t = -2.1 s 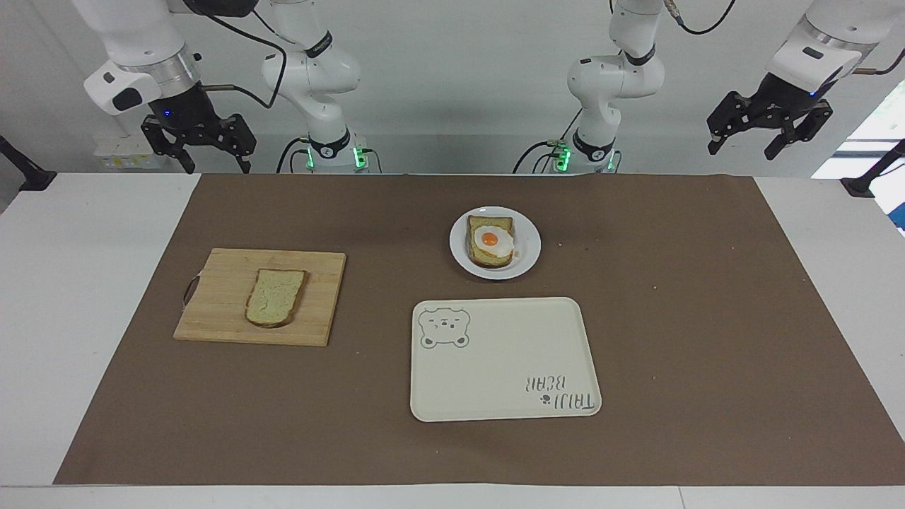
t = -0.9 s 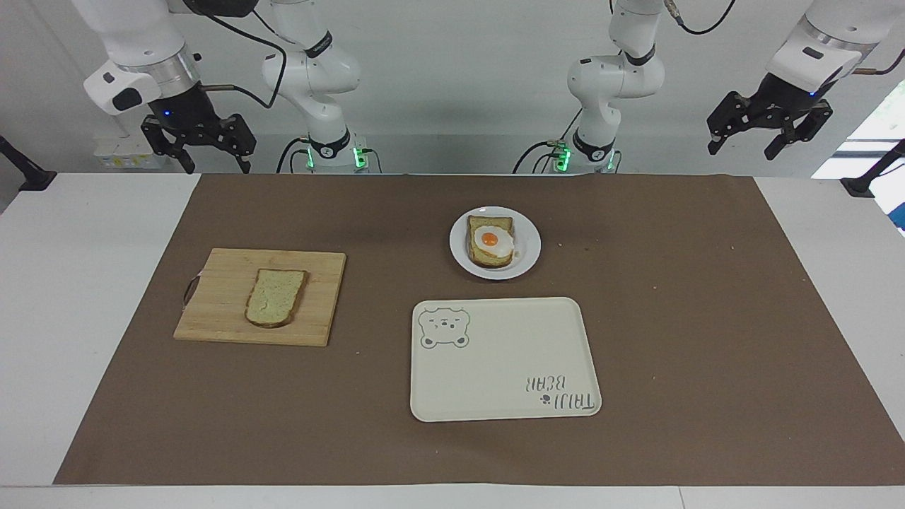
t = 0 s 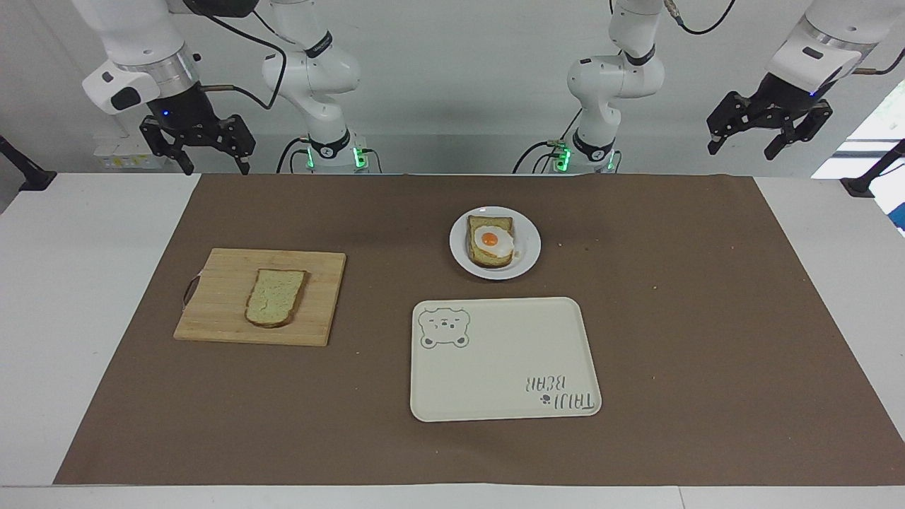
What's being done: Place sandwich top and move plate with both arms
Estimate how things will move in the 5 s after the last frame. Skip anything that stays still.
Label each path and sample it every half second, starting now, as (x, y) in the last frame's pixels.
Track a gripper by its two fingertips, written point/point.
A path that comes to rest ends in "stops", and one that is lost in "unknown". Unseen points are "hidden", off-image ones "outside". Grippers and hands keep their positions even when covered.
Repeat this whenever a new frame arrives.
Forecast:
robot's right gripper: (191, 171)/(244, 171) (191, 171)/(244, 171) (192, 172)/(244, 171) (192, 172)/(244, 171) (192, 172)/(244, 172) (192, 172)/(244, 172) (191, 177)/(243, 177) (207, 223)/(256, 223) (218, 274)/(263, 275) (233, 305)/(273, 307) (230, 302)/(268, 305)

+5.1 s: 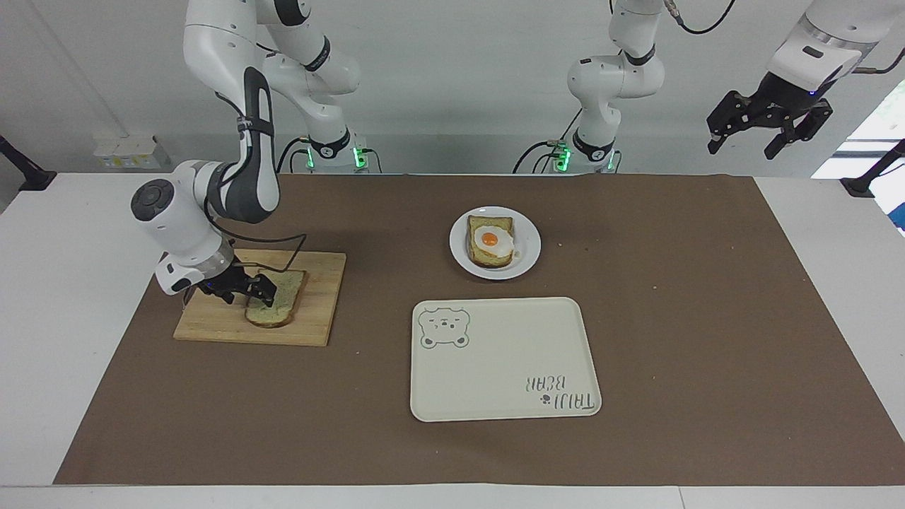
plain bread slice: (276, 297) (276, 297) (278, 297) (280, 300) (292, 294) (324, 279) (380, 263) (436, 243) (474, 229) (493, 227) (497, 230)
robot's right gripper: (232, 301)/(269, 304) (242, 298)/(274, 300) (252, 300)/(258, 301) (254, 302)/(256, 302) (264, 295)/(266, 295) (297, 277)/(299, 277) (352, 263)/(354, 263) (423, 238)/(425, 238) (448, 226)/(450, 226) (473, 219)/(475, 219) (478, 229)/(481, 229)

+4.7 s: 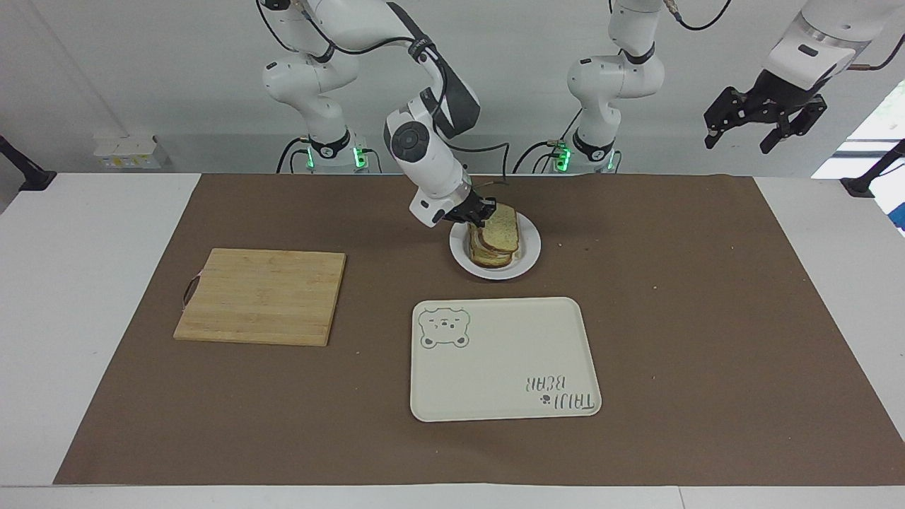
robot's left gripper: (711, 144)/(763, 148) (709, 144)/(761, 147) (704, 142)/(755, 146) (699, 141)/(749, 146) (696, 141)/(747, 146) (670, 144)/(716, 152) (625, 181)/(662, 191) (585, 196)/(615, 210) (565, 200)/(585, 218) (552, 212)/(566, 229) (547, 222)/(557, 238)
robot's right gripper: (479, 225)/(481, 225) (474, 230)/(482, 229) (433, 236)/(470, 230) (369, 233)/(410, 232) (289, 220)/(335, 221) (252, 201)/(300, 206) (216, 178)/(266, 183) (211, 181)/(264, 182) (209, 180)/(261, 182) (197, 178)/(248, 181) (198, 178)/(249, 181)

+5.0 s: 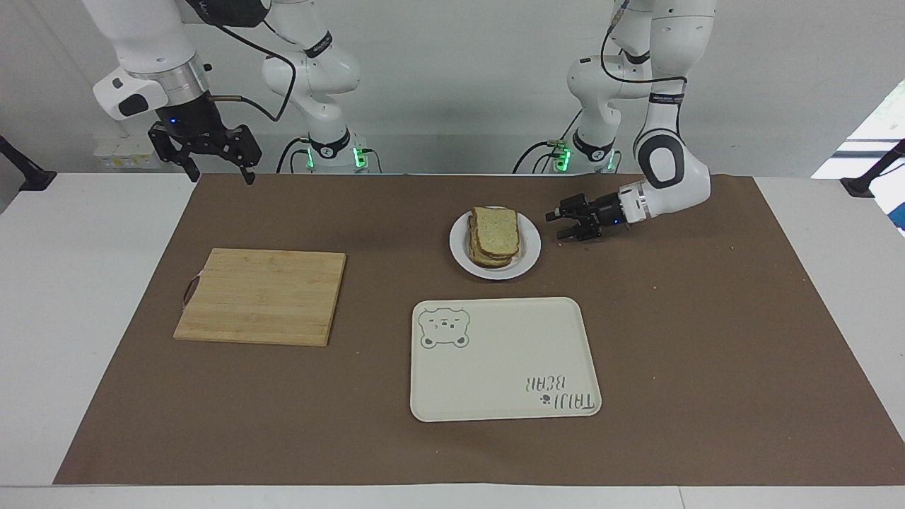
plain bread slice: (496, 232) (496, 232) (496, 232) (496, 232) (497, 232) (504, 240) (520, 270) (525, 313) (506, 339) stops
white round plate: (495, 243) (495, 243) (495, 243) (495, 243) (496, 243) (501, 251) (519, 283) (524, 327) (506, 354) stops
bread slice with fried egg: (491, 242) (491, 242) (491, 242) (491, 242) (491, 242) (496, 249) (512, 281) (518, 324) (499, 349) stops
robot's left gripper: (547, 221)/(557, 237) (543, 231)/(549, 243) (536, 233)/(541, 244) (528, 237)/(532, 243) (529, 241)/(529, 242) (533, 245)/(533, 246) (557, 275)/(558, 276) (570, 319)/(571, 320) (547, 342)/(548, 342) (536, 338)/(545, 343) (544, 334)/(561, 344)

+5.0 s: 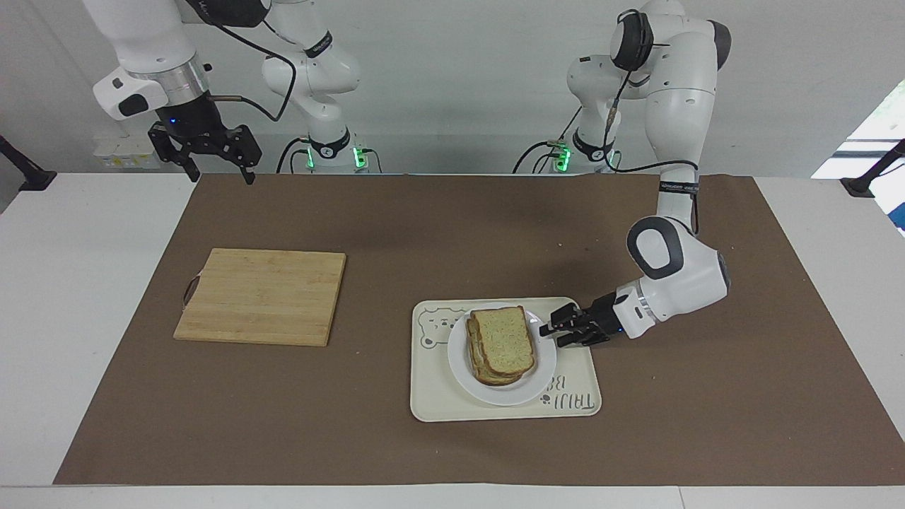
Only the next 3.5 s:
robot's left gripper: (543, 334)/(559, 344) (592, 310)/(625, 327) (650, 264)/(695, 279) (711, 193)/(765, 204) (726, 150)/(782, 156) (727, 149)/(782, 153) (722, 146)/(776, 151) (717, 142)/(770, 147)

